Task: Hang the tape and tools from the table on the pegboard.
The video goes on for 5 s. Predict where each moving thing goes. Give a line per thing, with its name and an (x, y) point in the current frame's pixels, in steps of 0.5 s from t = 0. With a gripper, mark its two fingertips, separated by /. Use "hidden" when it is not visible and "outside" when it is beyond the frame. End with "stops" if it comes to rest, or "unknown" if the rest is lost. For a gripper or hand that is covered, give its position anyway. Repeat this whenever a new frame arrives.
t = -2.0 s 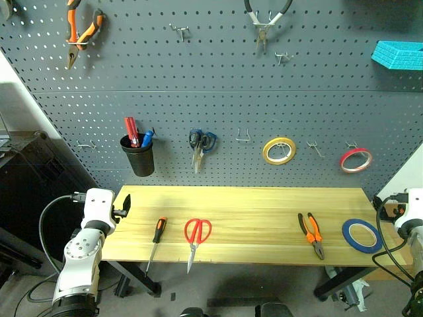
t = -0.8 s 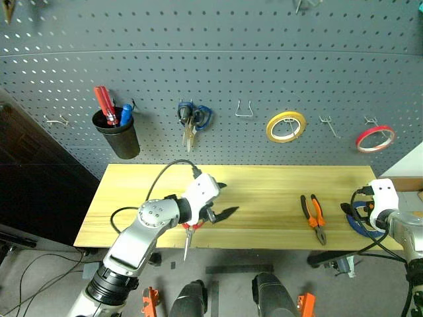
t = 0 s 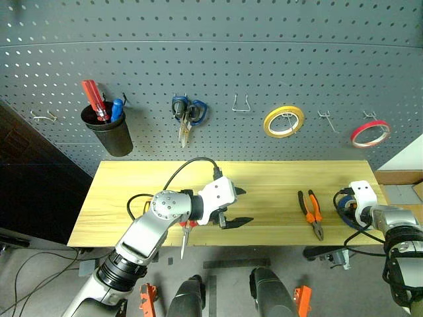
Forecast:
blue tape roll: (358, 211) (356, 197) (329, 143) (322, 128) (318, 129) (315, 128) (312, 126) stops
orange and black pliers: (312, 214) (311, 213) (309, 211) (308, 211) (307, 210) (306, 210) (305, 209) (307, 203) (304, 203) stops
left gripper: (247, 192)/(254, 219) (252, 195)/(260, 221) (254, 185)/(262, 212) (250, 179)/(259, 205) (229, 187)/(236, 212) (228, 189)/(234, 214) stops
right gripper: (345, 215)/(358, 211) (342, 200)/(358, 200) (313, 153)/(335, 156) (305, 149)/(333, 149) (303, 190)/(335, 189) (294, 202)/(321, 198) (295, 204)/(315, 201) (297, 201)/(313, 199) (293, 203)/(313, 200) (291, 205)/(311, 202) (293, 204)/(310, 201)

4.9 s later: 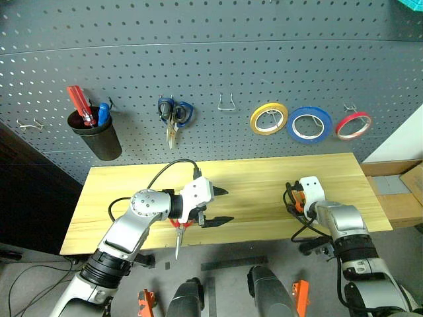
orange and black pliers: (303, 206) (302, 200) (267, 148) (221, 74) (223, 77) (226, 70) (229, 82) (233, 93) stops
left gripper: (229, 193)/(235, 218) (228, 192)/(235, 217) (191, 171)/(208, 189) (175, 147)/(197, 161) (181, 136)/(205, 151) (182, 129)/(206, 143) (184, 126)/(208, 140) (181, 155)/(206, 166) (170, 205)/(199, 212) (164, 217)/(193, 221) (165, 219)/(186, 222)
right gripper: (293, 205)/(310, 202) (295, 199)/(308, 197) (257, 149)/(277, 147) (209, 78)/(235, 73) (213, 81)/(237, 75) (217, 75)/(242, 68) (221, 86)/(243, 80) (229, 122)/(255, 111) (225, 193)/(243, 172) (226, 215)/(240, 191) (224, 217)/(237, 192)

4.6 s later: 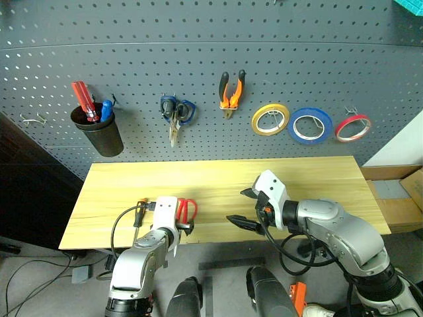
red-handled scissors: (180, 221) (178, 220) (175, 219) (173, 203) (170, 165) (169, 149) (168, 133) (169, 124) (169, 121) (166, 121) (172, 124)
black and orange screwdriver: (137, 225) (137, 225) (137, 225) (137, 225) (136, 225) (135, 226) (135, 226) (135, 226) (136, 225) (133, 225) (116, 205)
left gripper: (163, 217)/(192, 221) (165, 220)/(185, 222) (167, 222)/(177, 223) (166, 209)/(173, 210) (163, 172)/(171, 176) (156, 173)/(174, 175) (149, 173)/(177, 174) (133, 189)/(166, 190) (114, 211)/(143, 215) (120, 209)/(140, 211) (114, 192)/(124, 193)
right gripper: (226, 217)/(240, 192) (223, 217)/(237, 192) (220, 217)/(233, 192) (218, 210)/(232, 183) (215, 193)/(231, 164) (212, 187)/(230, 159) (208, 181)/(229, 153) (205, 192)/(222, 167) (192, 204)/(209, 179) (192, 205)/(209, 179) (194, 197)/(206, 164)

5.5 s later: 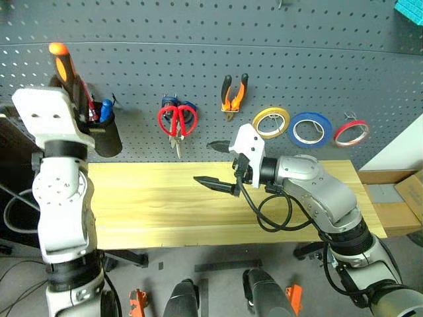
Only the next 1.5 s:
blue tape roll: (309, 130) (306, 133) (302, 137) (295, 142)
orange and black pliers: (233, 97) (230, 103) (227, 108) (225, 114)
red-handled scissors: (177, 127) (175, 131) (172, 135) (172, 140)
black and orange screwdriver: (74, 89) (82, 101) (90, 114) (99, 126)
left gripper: (62, 75)/(78, 76) (79, 97)/(103, 97) (95, 118)/(128, 117) (113, 157)/(151, 157)
right gripper: (193, 178)/(206, 145) (201, 167)/(218, 139) (209, 157)/(230, 132) (231, 158)/(254, 141)

